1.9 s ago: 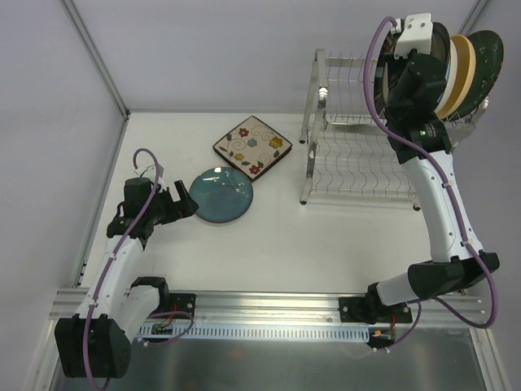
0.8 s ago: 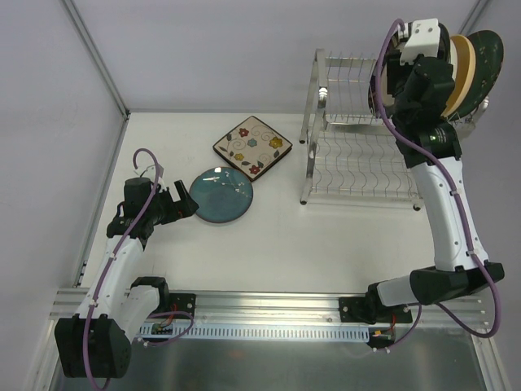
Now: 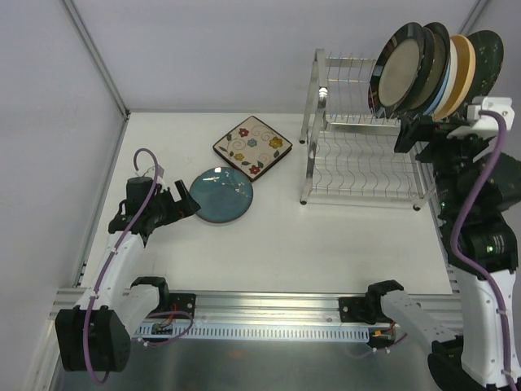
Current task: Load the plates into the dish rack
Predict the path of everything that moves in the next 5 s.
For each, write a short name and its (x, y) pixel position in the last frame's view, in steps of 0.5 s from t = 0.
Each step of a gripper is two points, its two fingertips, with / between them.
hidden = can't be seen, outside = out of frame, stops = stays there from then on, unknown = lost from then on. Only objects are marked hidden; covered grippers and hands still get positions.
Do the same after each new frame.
round teal plate: (221, 195) (221, 195) (221, 195) (222, 195) (228, 197) (229, 208) (238, 210) (246, 209) (249, 210) (253, 212) (260, 213)
robot's left gripper: (175, 214)/(199, 205) (183, 223)/(202, 208) (191, 218)/(205, 203) (201, 206)/(209, 195) (208, 206)/(209, 205) (207, 213)/(208, 212) (213, 213)/(214, 212) (219, 207)/(220, 207) (222, 207)/(223, 206) (223, 205)/(223, 205) (221, 203)/(229, 202)
robot's right gripper: (406, 115)/(452, 117) (353, 191)/(383, 189) (333, 212)/(356, 211) (331, 213)/(353, 213) (329, 212)/(351, 213) (316, 215)/(337, 216) (301, 217)/(320, 218) (286, 215)/(304, 216) (268, 211)/(283, 210) (270, 208)/(271, 208) (280, 213)/(281, 213)

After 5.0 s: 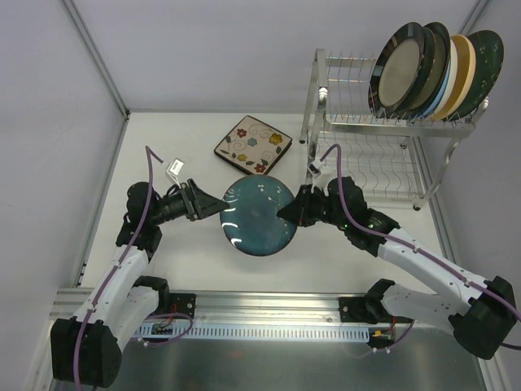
round teal plate: (258, 215) (284, 194) (317, 141) (350, 88) (384, 35) (385, 45) (384, 58) (384, 65) (383, 69) stops
robot's left gripper: (222, 204)/(228, 203) (215, 200)/(228, 202) (196, 202)/(218, 205) (190, 210)/(213, 210) (186, 210)/(210, 208) (184, 210)/(208, 208) stops
robot's right gripper: (279, 212)/(280, 212) (306, 192)/(307, 192) (353, 138)/(355, 138) (374, 80)/(376, 79) (408, 42)/(411, 42) (407, 51)/(409, 52) (400, 65)/(403, 66) (395, 74)/(398, 74) (394, 76)/(399, 77) (387, 69)/(412, 73) (395, 77)/(439, 83)

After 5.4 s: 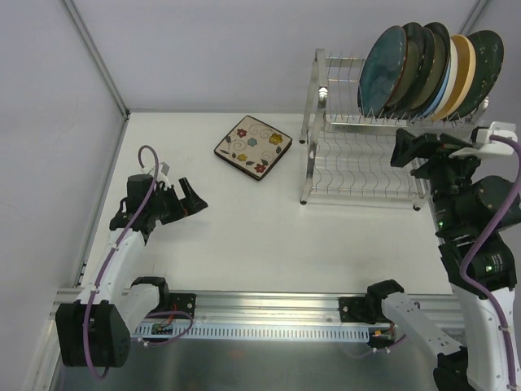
square floral plate: (253, 147) (253, 147) (253, 147) (253, 147) (253, 147) (250, 154) (243, 166) (238, 172) (234, 178) (231, 183) (232, 183)
square floral plate: (253, 149) (253, 149) (253, 149) (253, 149) (253, 149) (251, 156) (245, 165) stops
robot's left gripper: (184, 212)/(206, 203) (197, 193)/(218, 179) (216, 176)/(232, 160) (230, 173)/(243, 161) (237, 169)/(242, 164) (233, 175)/(238, 170) (222, 183)/(226, 180) (218, 187)/(222, 185) (216, 192)/(218, 189) (214, 204)/(215, 202) (215, 203)/(217, 199)
robot's right gripper: (401, 128)/(442, 133) (353, 195)/(382, 197) (345, 200)/(373, 204) (343, 201)/(371, 206) (341, 204)/(368, 208) (338, 206)/(365, 209) (337, 206)/(363, 210) (335, 207)/(361, 210) stops

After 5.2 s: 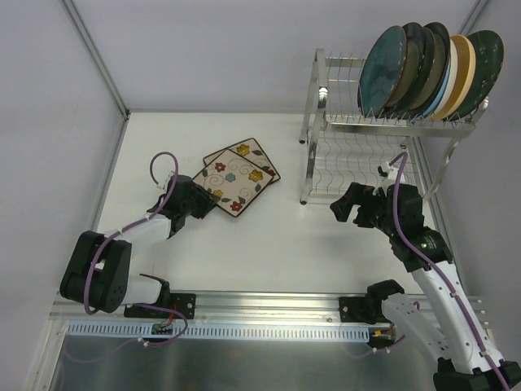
square floral plate: (232, 183) (232, 183) (232, 183) (230, 184) (229, 184) (228, 187) (232, 194) (236, 196) (241, 197) (244, 199) (246, 201)
robot's left gripper: (214, 204)/(218, 198) (210, 204)/(220, 189) (211, 199)/(217, 189) (215, 191)/(217, 187) (213, 191)/(214, 189) (211, 188)/(212, 186) (211, 196)/(212, 194) (217, 201)/(218, 199) stops
robot's right gripper: (332, 206)/(358, 209) (333, 205)/(359, 209) (335, 205)/(361, 208) (336, 205)/(363, 208) (332, 202)/(358, 205) (328, 201)/(353, 203) (317, 207)/(338, 205) (296, 214)/(313, 211) (285, 205)/(301, 207) (274, 194)/(288, 196) (266, 195)/(278, 195)

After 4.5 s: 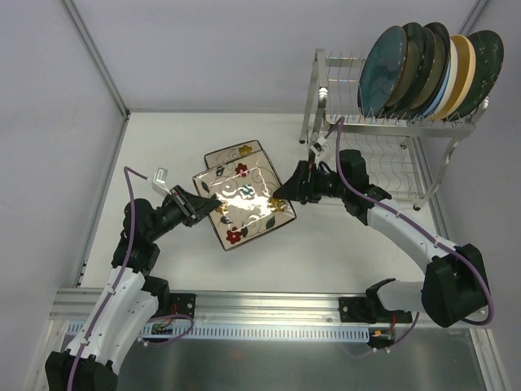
square floral plate: (244, 200) (246, 201) (248, 204) (251, 206) (261, 206) (272, 177) (284, 133) (294, 89) (298, 69) (313, 48) (354, 18)
robot's left gripper: (218, 201)/(219, 200) (219, 202)/(219, 201) (220, 203)/(220, 203) (221, 205)/(222, 204) (219, 204)/(223, 201) (213, 208)/(224, 205) (209, 214)/(224, 210) (200, 216)/(221, 212) (198, 204)/(220, 202) (195, 211)/(218, 210) (193, 211)/(217, 210)
robot's right gripper: (273, 194)/(287, 196) (266, 195)/(277, 196) (270, 197)/(272, 197) (274, 200)/(275, 200) (284, 202)/(285, 202) (298, 178)/(300, 178) (313, 136)/(315, 135) (329, 78)/(332, 77) (328, 68)/(330, 67) (342, 43)/(345, 43) (387, 9)/(391, 10)

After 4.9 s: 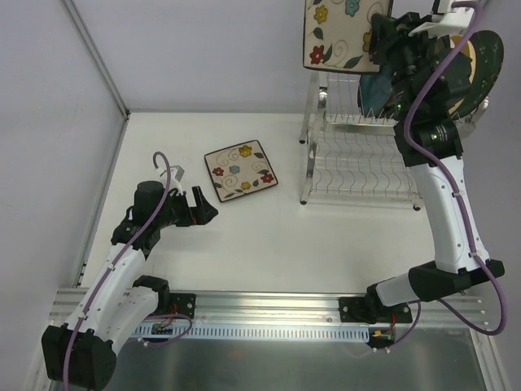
square floral plate: (347, 20) (378, 10) (379, 15) (374, 18) (371, 25) (375, 36) (376, 43) (378, 47) (379, 49) (378, 51) (376, 53)
robot's right gripper: (379, 13)/(382, 13) outside/(413, 0) (401, 8)/(404, 9) (399, 12)/(402, 12) (391, 20)/(394, 20) (390, 36)/(392, 36) (388, 50)/(390, 50) (388, 59)/(390, 59) (389, 63)/(391, 63) (386, 58)/(388, 59) (381, 62)/(383, 62)

